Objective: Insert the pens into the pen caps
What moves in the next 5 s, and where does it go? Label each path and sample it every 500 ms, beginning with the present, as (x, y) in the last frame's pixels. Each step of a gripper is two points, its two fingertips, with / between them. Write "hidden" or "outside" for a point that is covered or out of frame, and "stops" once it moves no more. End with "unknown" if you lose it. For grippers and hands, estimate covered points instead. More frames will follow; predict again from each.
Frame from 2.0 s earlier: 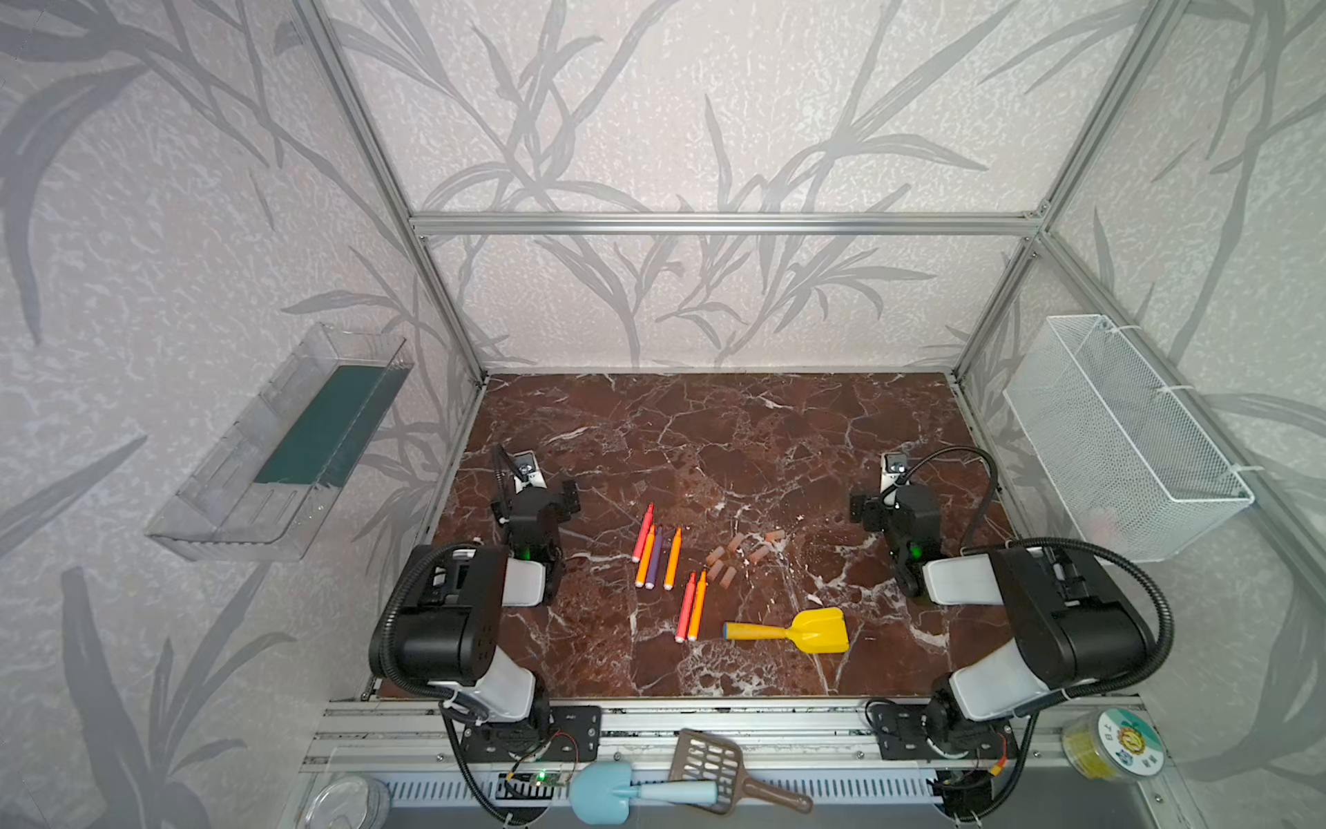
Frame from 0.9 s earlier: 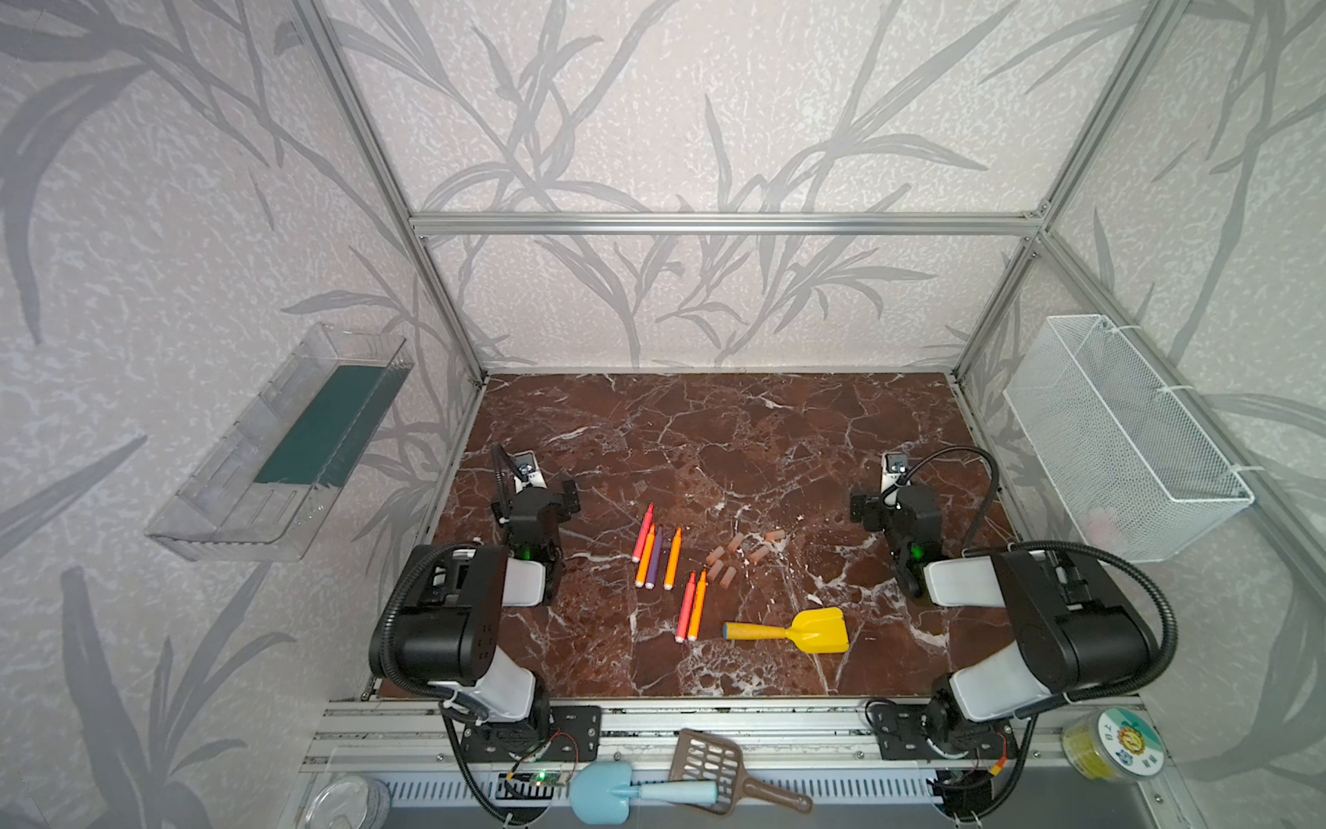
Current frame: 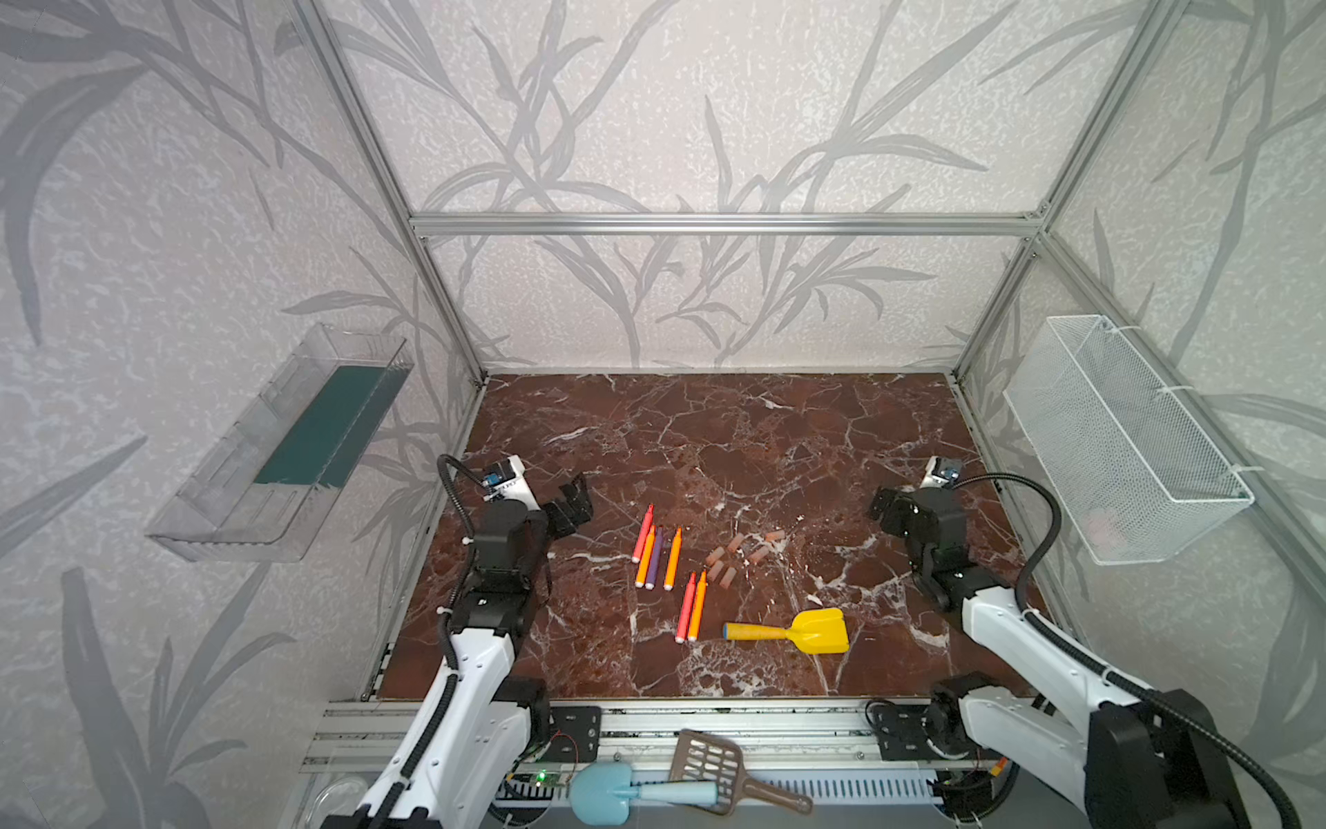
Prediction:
pink pen: (642, 533) (642, 533) (642, 533) (642, 533) (644, 531) hidden hidden (610, 501) (600, 481) (618, 428) (663, 474)
robot's left gripper: (538, 492)/(583, 475) (574, 526)/(602, 515) (610, 546)/(636, 542) (621, 545)/(642, 542) (627, 537)/(644, 536) (628, 537)/(638, 536) (624, 528)/(630, 527) (611, 513)/(617, 513) (593, 504)/(598, 504) (626, 430)/(631, 430) (662, 480)/(667, 482)
robot's right gripper: (882, 483)/(933, 500) (905, 493)/(940, 513) (901, 501)/(933, 518) (898, 498)/(928, 514) (897, 499)/(926, 514) (897, 496)/(927, 511) (895, 494)/(924, 508) (894, 495)/(923, 508) (894, 500)/(922, 514) (820, 453)/(833, 461) (770, 506)/(787, 512)

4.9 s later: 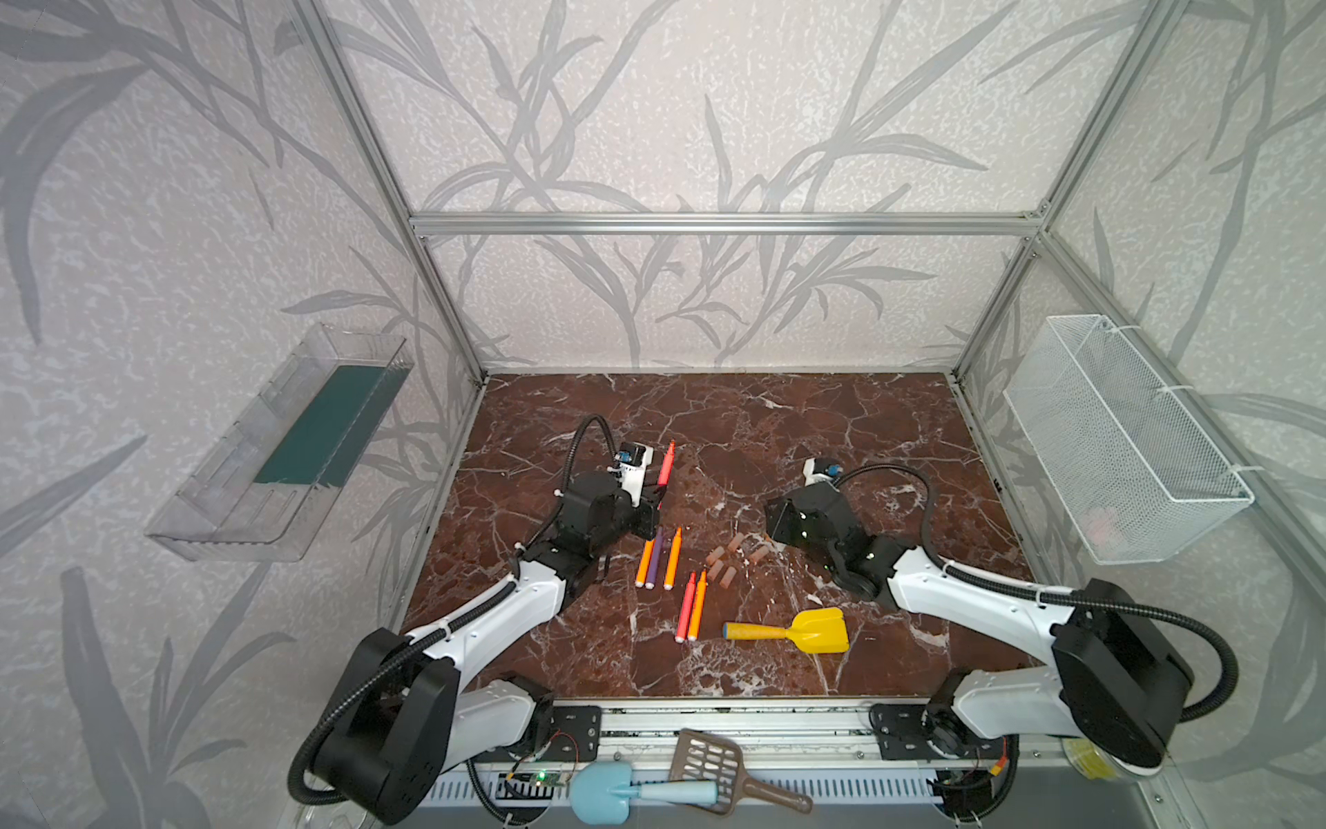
pink pen: (663, 475) (664, 471) (665, 468) (665, 466) (663, 466) (663, 466) (677, 480) (691, 494) (713, 519) (750, 544) (762, 541)
robot's left gripper: (661, 485)/(665, 486) (664, 475)/(668, 477) (664, 474)/(668, 476) (664, 474)/(668, 476) (663, 473)/(667, 475) (661, 473)/(665, 475) (657, 476)/(661, 478) (661, 479)/(666, 481) (712, 533)/(715, 535) (754, 558)/(757, 560) (760, 552)/(763, 553)
robot's right gripper: (767, 502)/(784, 508) (766, 520)/(784, 527) (765, 521)/(784, 530) (751, 511)/(769, 518) (752, 516)/(771, 520) (758, 522)/(767, 524) (758, 524)/(764, 525) (765, 508)/(770, 510) (787, 468)/(792, 470) (814, 475)/(819, 477) (795, 479)/(799, 481)

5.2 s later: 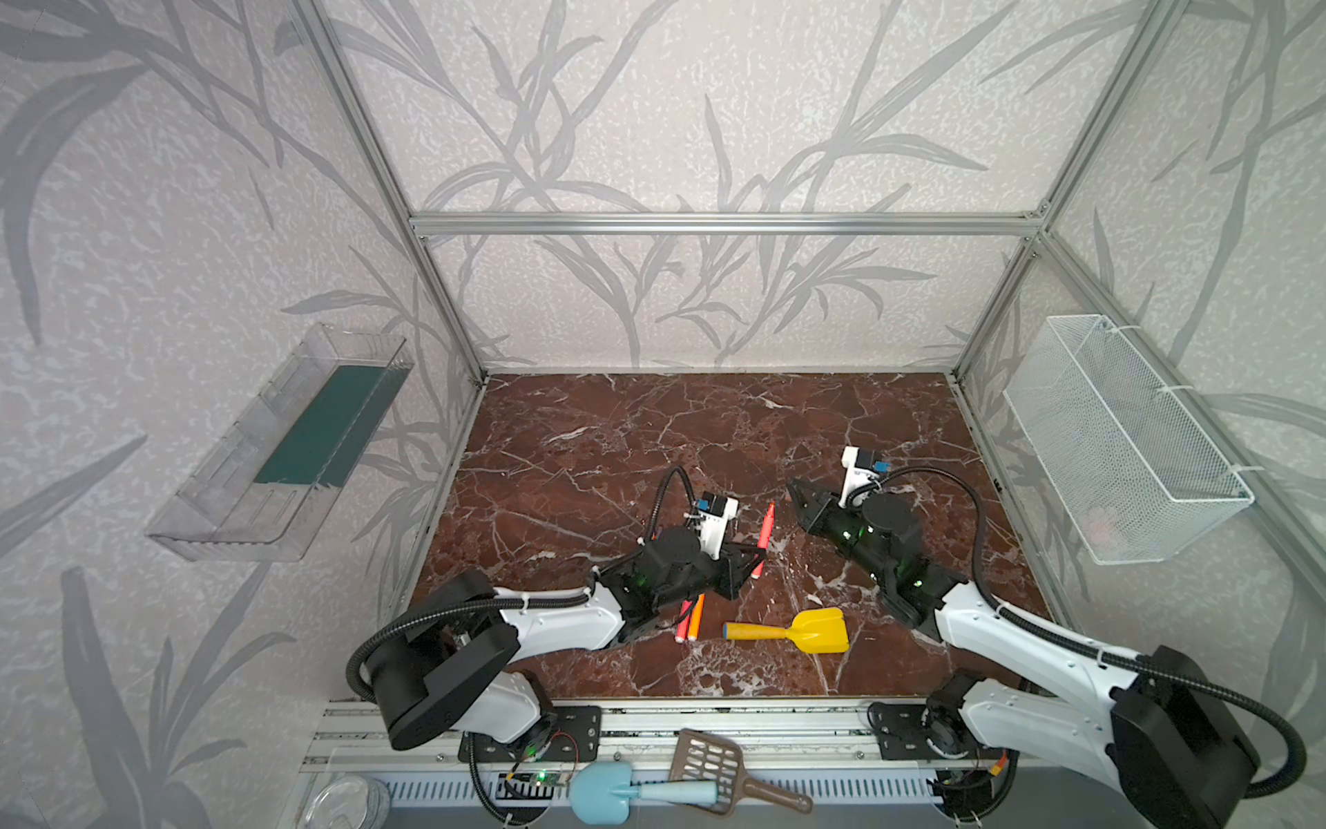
pink pen: (762, 539) (765, 538) (767, 537) (769, 537) (769, 537) (767, 534) (765, 523) stops
robot's left gripper: (761, 550)/(765, 552) (763, 550)/(766, 552) (765, 551)/(769, 552) (766, 552)/(769, 554) (766, 552)/(769, 553) (765, 549)/(768, 551) (758, 532)/(762, 533) (761, 520)/(764, 521) (761, 518)/(764, 520) (765, 529)/(768, 531) (765, 525)/(774, 532)
robot's right gripper: (790, 480)/(793, 482) (779, 485)/(782, 486) (779, 483)/(782, 484) (779, 480)/(782, 481) (779, 479)/(782, 480) (775, 480)/(779, 481) (769, 481)/(772, 482) (773, 471)/(776, 472) (775, 480)/(788, 481) (766, 488)/(772, 489) (759, 492)/(762, 492)

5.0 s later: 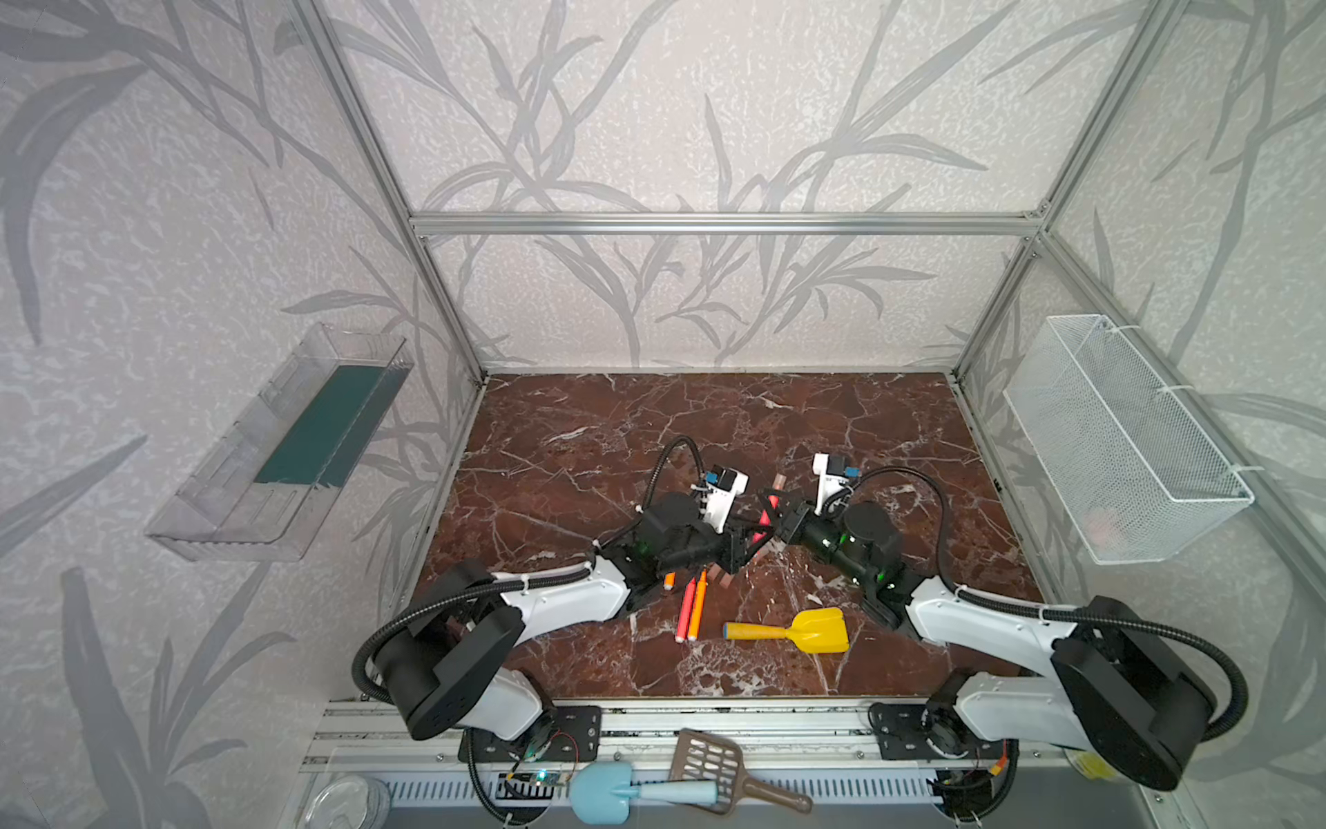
pink pen: (767, 516) (771, 510) (769, 462) (750, 462) (773, 481) (775, 492) (778, 505) (765, 538) (758, 556) stops
translucent pink pen cap: (779, 483) (783, 479) (779, 431) (761, 434) (788, 454) (792, 465) (795, 480) (791, 499) hidden (784, 532) (779, 520)
robot's left gripper: (765, 525)/(774, 532) (776, 515)/(780, 518) (774, 468)/(778, 472) (757, 478)/(761, 483) (777, 491)/(781, 495) (784, 492)/(787, 497) (784, 499)/(787, 504) (779, 537)/(780, 541) (766, 559)/(768, 563) (771, 553)/(772, 558) (763, 545)/(764, 550)
robot's right gripper: (759, 492)/(762, 492) (762, 486)/(773, 488) (859, 475)/(876, 473) (808, 441)/(840, 441) (794, 442)/(813, 435) (782, 436)/(789, 434) (779, 451)/(782, 450) (758, 491)/(762, 489) (756, 513)/(760, 512) (773, 511)/(776, 509) (760, 507)/(765, 506)

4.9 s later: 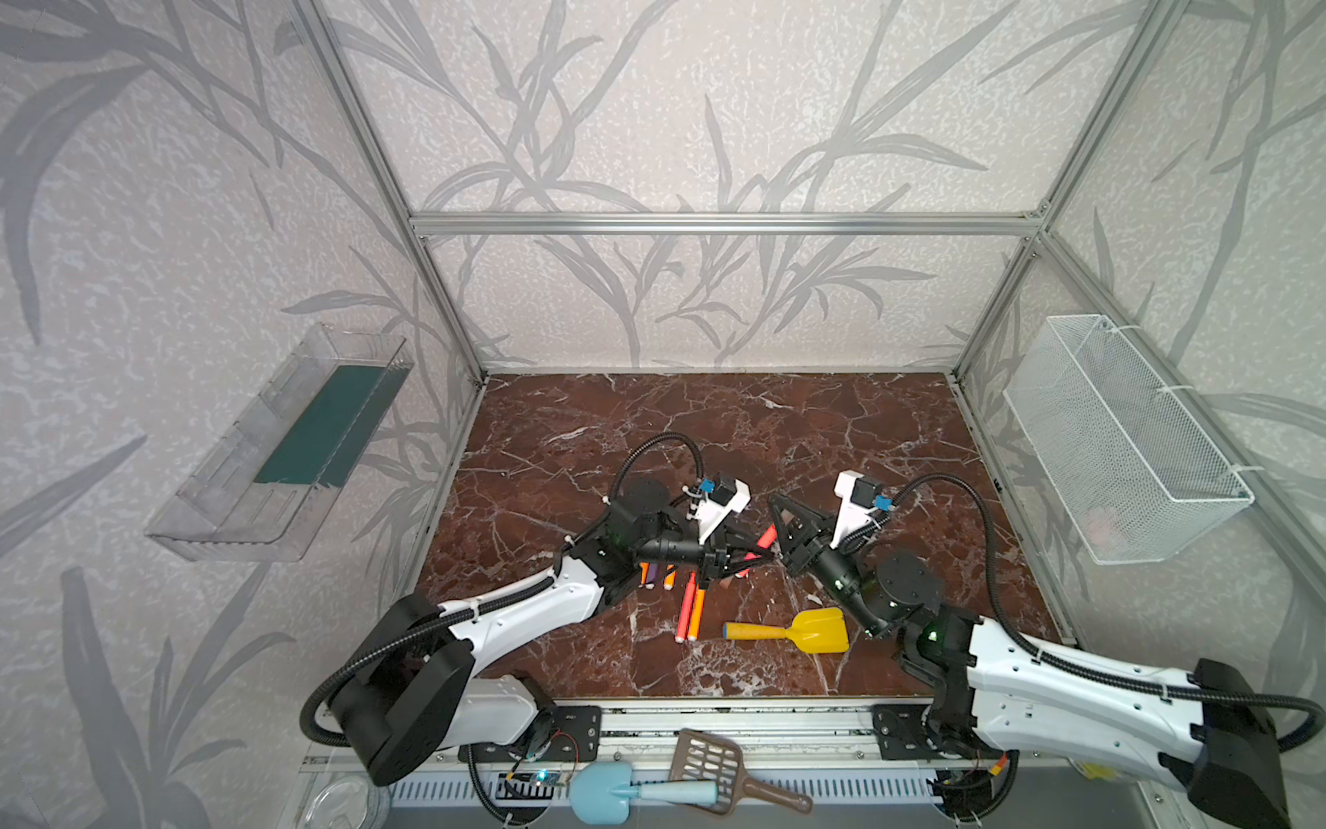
pink pen: (760, 545) (744, 564) (750, 567) (748, 553) (751, 543) (782, 540) (844, 548) (840, 563) (836, 562) (833, 562) hidden
translucent pink pen cap: (779, 520) hidden hidden hidden (769, 516) (798, 514) (860, 510) hidden hidden hidden hidden
robot's left gripper: (767, 543)/(768, 549) (753, 560)/(756, 565) (760, 564)/(762, 570) (758, 556)/(759, 562) (760, 541)/(762, 548) (757, 524)/(767, 552) (721, 459)/(751, 488) (714, 451)/(747, 477) (698, 450)/(734, 471) (669, 515)/(703, 528) (663, 545)/(690, 554)
robot's right gripper: (765, 505)/(769, 503) (749, 523)/(754, 522) (757, 528)/(761, 525) (751, 518)/(756, 517) (739, 536)/(750, 530) (773, 523)/(778, 521) (851, 542)/(857, 543) (833, 549)/(839, 549) (827, 544)/(843, 544) (820, 506)/(845, 507) (759, 559)/(779, 556)

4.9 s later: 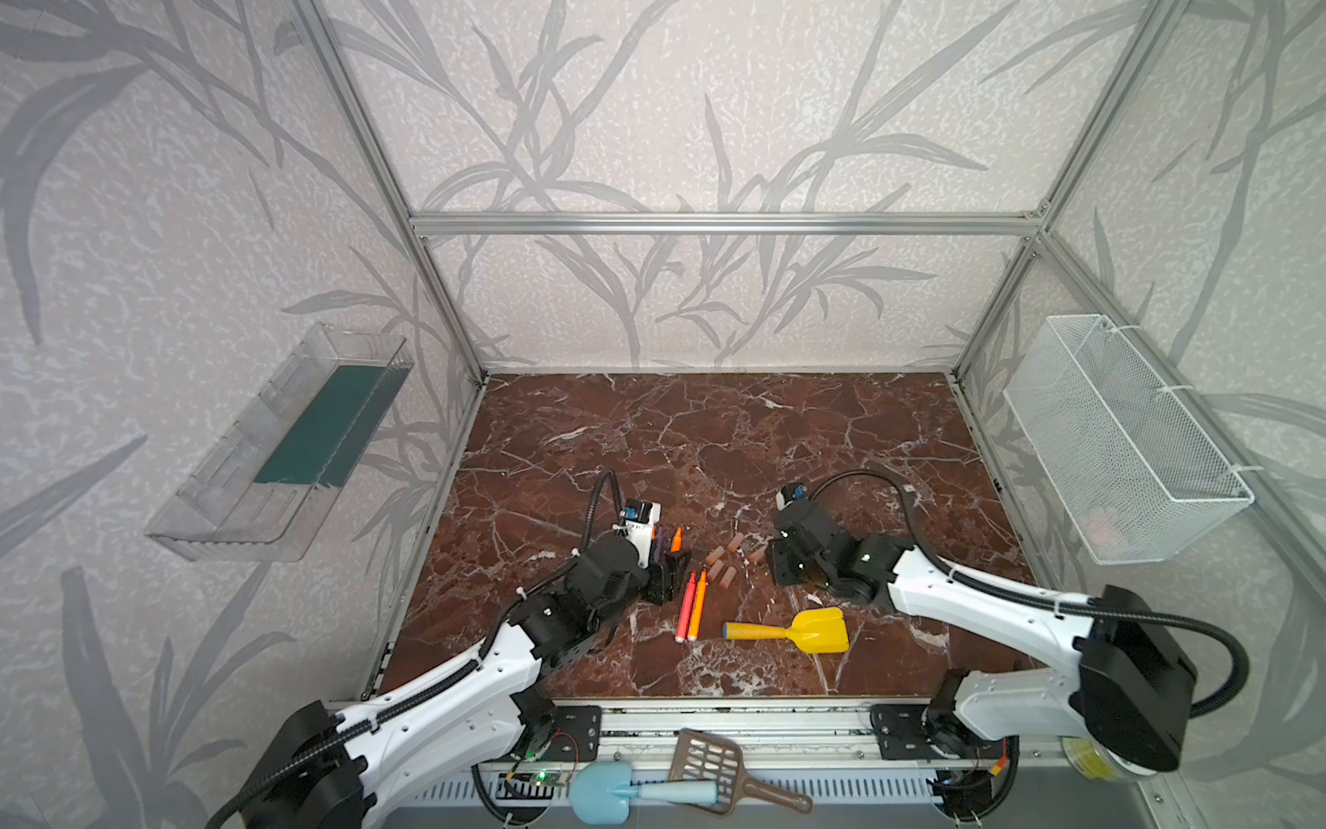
orange pen: (698, 605) (698, 605) hidden hidden hidden hidden hidden (745, 475) (765, 496) (784, 511) (789, 519)
robot's left gripper: (660, 544)/(691, 553) (674, 588)/(688, 592) (696, 605)/(709, 611) (693, 610)/(708, 618) (697, 615)/(707, 620) (696, 612)/(702, 615) (714, 482)/(720, 484) (737, 498)/(742, 501) (762, 503)/(766, 507) (777, 521)/(780, 525) (782, 525)/(791, 539)
robot's right gripper: (765, 554)/(785, 551) (754, 552)/(773, 550) (759, 557)/(776, 556) (763, 556)/(781, 555) (767, 561)/(784, 561) (776, 557)/(793, 557) (800, 464)/(818, 464) (799, 487)/(815, 486) (779, 492)/(793, 490) stops

